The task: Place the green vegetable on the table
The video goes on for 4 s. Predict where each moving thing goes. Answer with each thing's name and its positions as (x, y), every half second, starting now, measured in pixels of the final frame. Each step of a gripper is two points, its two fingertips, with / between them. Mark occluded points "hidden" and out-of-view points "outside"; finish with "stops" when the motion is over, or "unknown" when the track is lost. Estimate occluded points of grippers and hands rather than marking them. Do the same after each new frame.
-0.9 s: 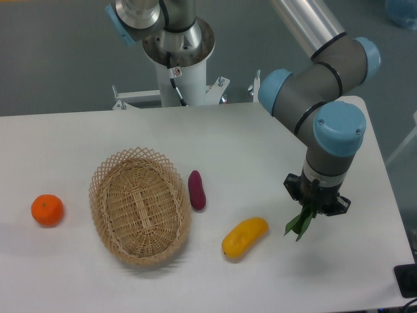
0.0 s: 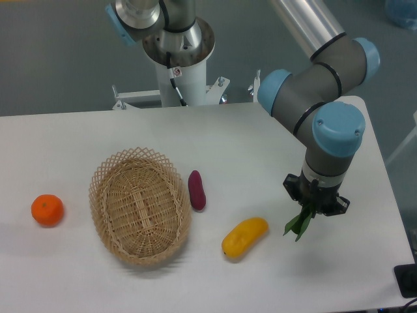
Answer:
green bok choy: (311, 209) (302, 200) (279, 182) (251, 162) (235, 154) (230, 160) (229, 165) stops
gripper: (313, 212)/(304, 207) (309, 211)/(301, 206) (278, 185)/(270, 180) (252, 165)/(245, 158) (237, 156)/(229, 147) (242, 161)/(222, 139) (273, 174)/(249, 152) (312, 200)/(281, 178) (334, 216)/(301, 191)

